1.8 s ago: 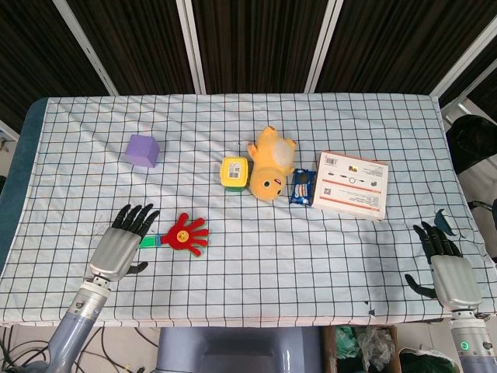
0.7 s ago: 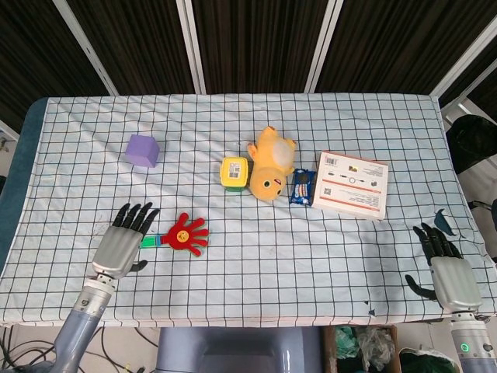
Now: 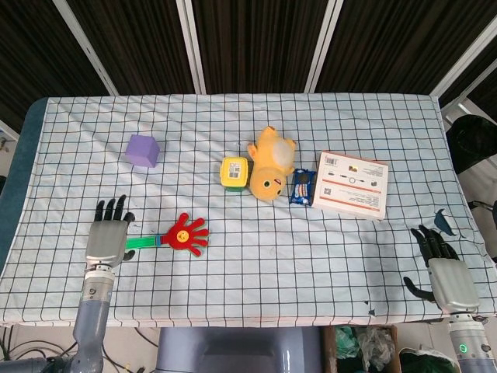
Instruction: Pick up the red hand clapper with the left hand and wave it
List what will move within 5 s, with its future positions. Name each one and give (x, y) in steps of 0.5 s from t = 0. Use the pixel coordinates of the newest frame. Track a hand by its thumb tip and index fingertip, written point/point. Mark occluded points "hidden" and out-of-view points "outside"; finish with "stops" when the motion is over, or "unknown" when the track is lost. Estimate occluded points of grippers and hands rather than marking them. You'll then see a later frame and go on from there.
red hand clapper with green handle: (163, 237) (163, 237) (163, 237) (163, 237) (163, 236) (163, 236) (161, 239) (166, 228) (174, 215) (178, 223) (156, 225)
left robot hand: (134, 252)/(133, 217) (143, 250)/(142, 220) (153, 249)/(152, 224) (159, 248)/(159, 227) (159, 247)/(160, 229) (159, 246)/(159, 230) (157, 245)/(157, 231) (164, 236)/(164, 222) (174, 226)/(174, 212) (176, 234)/(177, 220) (154, 235)/(155, 220)

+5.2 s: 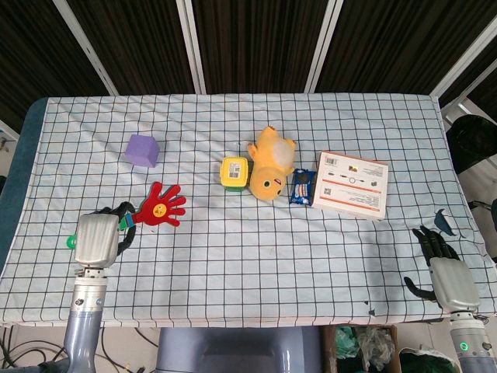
red hand clapper with green handle: (130, 219) (138, 222) (179, 228) (137, 222) (141, 227) (181, 224) (144, 219) (143, 223) (180, 224) (175, 233) (164, 239)
left robot hand: (134, 227)/(134, 212) (141, 231)/(142, 215) (175, 242)/(175, 224) (141, 231)/(140, 215) (144, 237)/(143, 221) (178, 238)/(178, 221) (147, 229)/(146, 214) (145, 232)/(144, 216) (175, 236)/(176, 220) (172, 244)/(175, 229) (163, 249)/(166, 228)

